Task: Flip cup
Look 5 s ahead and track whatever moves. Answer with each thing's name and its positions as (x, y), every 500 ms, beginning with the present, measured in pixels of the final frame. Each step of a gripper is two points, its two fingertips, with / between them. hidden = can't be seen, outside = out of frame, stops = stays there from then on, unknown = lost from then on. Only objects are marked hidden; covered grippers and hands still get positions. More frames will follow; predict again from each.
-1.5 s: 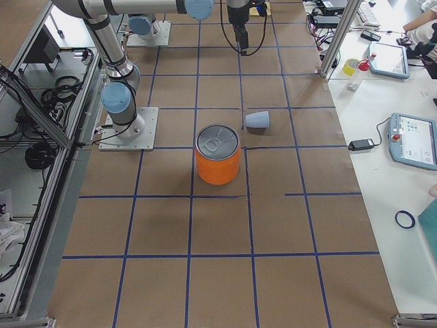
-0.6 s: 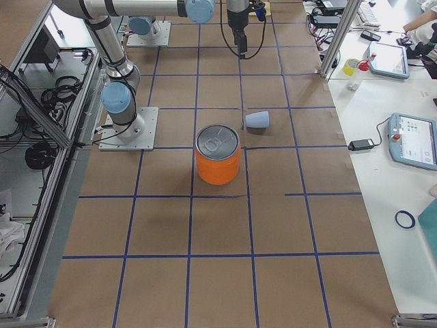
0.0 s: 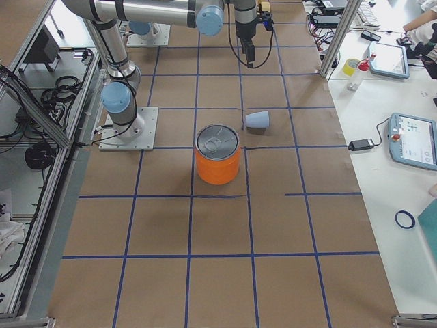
light blue cup: (257, 120) (257, 120) (257, 120) (257, 120) (257, 120) (257, 120) (258, 119) (258, 116) (259, 113) (257, 103) (253, 84)
robot's right gripper: (247, 56)/(252, 69) (265, 83)/(270, 96) (270, 102)/(274, 115) (268, 109)/(272, 123) (264, 112)/(267, 125) (262, 113)/(266, 126) (262, 115)/(265, 128) (262, 117)/(265, 128) (263, 120)/(264, 124) (265, 105)/(267, 109) (257, 80)/(260, 83)

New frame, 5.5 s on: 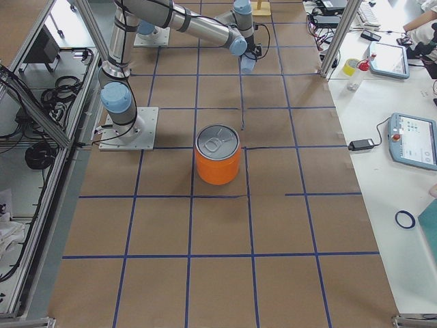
robot's left gripper: outside outside outside outside outside outside outside (242, 2)/(244, 9) (249, 27)/(251, 33) (248, 46)/(251, 50) (247, 52)/(250, 55)
robot's right gripper: (247, 63)/(252, 64) (244, 62)/(248, 62) (242, 64)/(247, 63) (241, 65)/(248, 64) (237, 64)/(252, 62) (238, 60)/(253, 57) (242, 49)/(258, 48) (252, 44)/(269, 45) (261, 42)/(278, 45) (256, 39)/(270, 47) (238, 43)/(247, 55)

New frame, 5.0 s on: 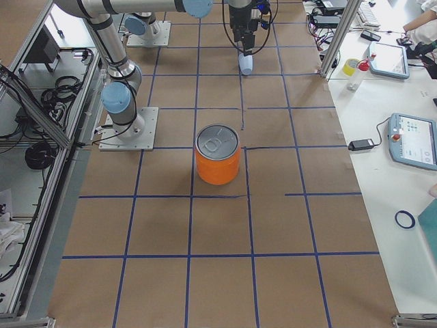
light blue cup: (246, 64) (246, 64) (246, 64) (250, 57) (254, 45) (258, 33) (259, 29) stops
robot's left gripper: (247, 51)/(250, 55) (245, 57)/(248, 60) (245, 61)/(247, 63) (252, 55)/(253, 56) (255, 47)/(255, 47) (263, 28)/(263, 28) (266, 21)/(266, 22) (264, 23)/(264, 24) (263, 27)/(263, 27) (262, 23)/(263, 28) (257, 1)/(260, 10)
robot's right gripper: (239, 43)/(248, 55) (232, 43)/(234, 57) (233, 40)/(234, 53) (233, 38)/(235, 51) (232, 38)/(237, 50) (239, 37)/(244, 50) stops

